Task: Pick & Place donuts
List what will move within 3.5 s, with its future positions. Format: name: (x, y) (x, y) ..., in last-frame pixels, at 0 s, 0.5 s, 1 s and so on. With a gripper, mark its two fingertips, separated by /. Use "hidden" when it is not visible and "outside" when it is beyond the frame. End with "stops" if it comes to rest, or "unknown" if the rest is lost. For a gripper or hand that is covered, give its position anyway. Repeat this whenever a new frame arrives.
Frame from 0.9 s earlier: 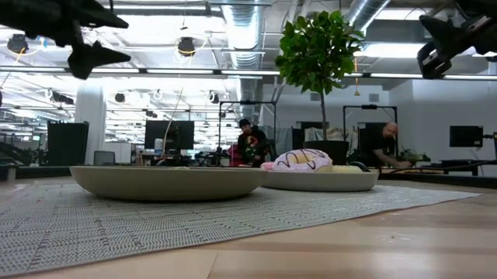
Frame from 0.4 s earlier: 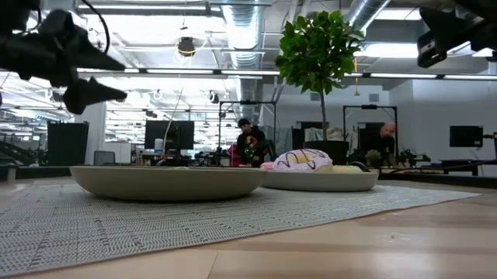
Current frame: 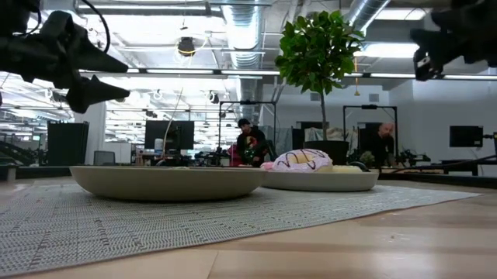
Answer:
robot's right gripper: (430, 17)/(412, 31) (426, 41)/(409, 52) stops

